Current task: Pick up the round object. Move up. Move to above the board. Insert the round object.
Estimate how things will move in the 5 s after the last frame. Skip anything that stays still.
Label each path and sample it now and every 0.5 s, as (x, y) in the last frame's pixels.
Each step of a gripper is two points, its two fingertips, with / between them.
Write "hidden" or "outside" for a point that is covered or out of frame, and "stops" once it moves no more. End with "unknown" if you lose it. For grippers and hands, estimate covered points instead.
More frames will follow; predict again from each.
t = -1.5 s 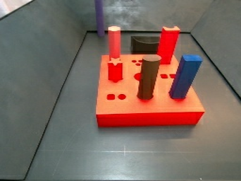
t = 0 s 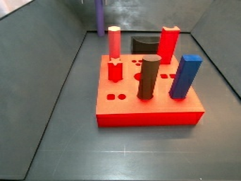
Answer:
purple cylinder peg: (100, 17) (100, 17) (95, 17) (94, 17) (93, 16) (93, 12) (91, 7) (87, 2) (90, 4) (94, 6) (97, 8)
gripper: (105, 5)/(85, 4) (105, 8)/(85, 7) (101, 9)/(89, 8) (99, 9)/(90, 8) (98, 8)/(89, 7) outside outside outside outside outside outside

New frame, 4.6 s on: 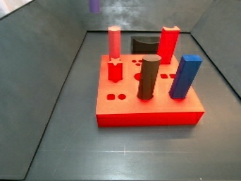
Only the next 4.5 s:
purple cylinder peg: (94, 6) (98, 8) (106, 12) (113, 17) (126, 21) (136, 21) (144, 26) (149, 33) (148, 42) (146, 51)
gripper: outside outside outside outside outside outside (157, 6)/(137, 4) (163, 22)/(144, 21) (160, 32)/(142, 30) (157, 41)/(140, 39)

